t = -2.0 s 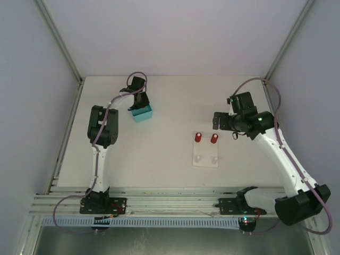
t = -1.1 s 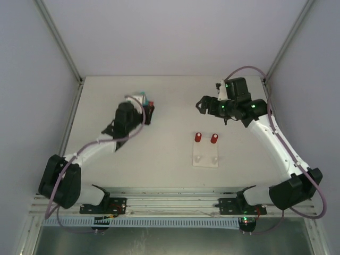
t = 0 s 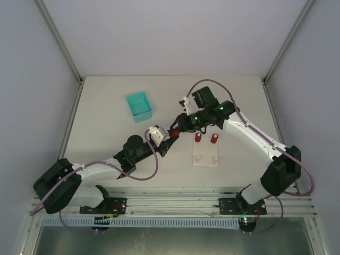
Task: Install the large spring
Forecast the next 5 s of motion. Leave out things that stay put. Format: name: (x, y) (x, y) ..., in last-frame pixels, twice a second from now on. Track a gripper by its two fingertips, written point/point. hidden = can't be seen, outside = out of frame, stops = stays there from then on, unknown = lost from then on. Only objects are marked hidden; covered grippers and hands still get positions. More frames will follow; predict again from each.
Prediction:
red spring: (175, 133) (181, 134) (195, 137) (217, 153) (217, 158) (215, 159) stops
robot's left gripper: (174, 131)/(178, 136) (172, 129)/(178, 135) (165, 124)/(180, 137) (145, 123)/(163, 128) (144, 124)/(162, 129) (144, 124)/(162, 128) (142, 123)/(160, 127) (129, 118)/(148, 118) (116, 108)/(126, 105) (122, 99)/(130, 96) (126, 85)/(134, 87)
robot's right gripper: (170, 129)/(176, 129) (170, 128)/(175, 129) (193, 129)/(199, 129) (217, 151)/(223, 152) (215, 152)/(221, 153) (213, 154)/(219, 155) (209, 154)/(221, 156) (211, 138)/(231, 139) (214, 130)/(235, 133) (215, 128)/(238, 130) (214, 124)/(237, 124)

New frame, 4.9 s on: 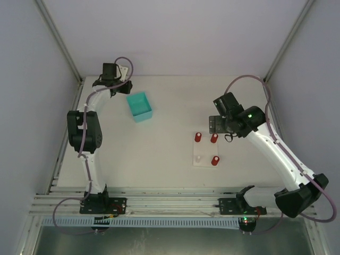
red spring: hidden hidden hidden (151, 112) (151, 112) (150, 112) (150, 112) hidden hidden hidden (159, 94)
robot's left gripper: (125, 85)/(133, 87) (131, 94)/(139, 97) (133, 98)/(137, 100) (131, 102)/(131, 103) (126, 103)/(131, 105) (136, 98)/(143, 99) (146, 111)/(153, 112) (147, 113)/(154, 115) (146, 112)/(151, 113) (144, 102)/(149, 103) (157, 101)/(162, 103)
robot's right gripper: (213, 125)/(237, 124) (214, 121)/(238, 121) (215, 122)/(238, 121) (213, 123)/(237, 121) (212, 123)/(235, 121) (212, 122)/(235, 120) (213, 122)/(236, 121) (213, 120)/(236, 120) (214, 120)/(238, 119) (213, 117)/(237, 116) (202, 104)/(220, 108)

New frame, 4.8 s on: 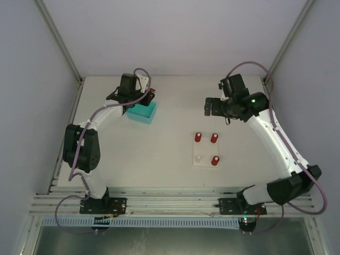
red spring: (152, 92) (173, 99) (182, 105) (182, 106) (184, 109) (195, 126) (201, 143) (201, 153) (198, 155) (197, 157) (197, 158)
robot's left gripper: (150, 95)/(155, 96) (172, 100)/(176, 104) (181, 105)/(184, 109) (182, 104)/(184, 109) (179, 101)/(185, 112) (166, 99)/(178, 111) (147, 97)/(163, 103) (143, 95)/(160, 101) (142, 94)/(159, 100) (141, 95)/(158, 100) (139, 92)/(156, 97)
robot's right gripper: (205, 108)/(227, 110) (194, 97)/(205, 102) (180, 99)/(190, 104) (180, 103)/(184, 105) (181, 104)/(185, 106) (198, 121)/(204, 121) (203, 144)/(209, 142) (199, 152)/(204, 150) (197, 154)/(202, 152) (195, 156)/(201, 153) (192, 151)/(204, 146)

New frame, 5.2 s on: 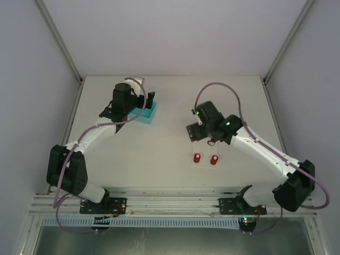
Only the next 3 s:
robot's left gripper: (135, 88)/(154, 93) (108, 94)/(127, 95) (95, 116)/(113, 113) (101, 117)/(119, 115) (102, 123)/(120, 122) (101, 119)/(119, 118) (101, 119)/(119, 118)
robot's right gripper: (190, 131)/(209, 124) (223, 99)/(243, 100) (226, 112)/(244, 113) (227, 115)/(245, 116) (226, 119)/(244, 121) (226, 123)/(245, 125) (227, 121)/(246, 124)

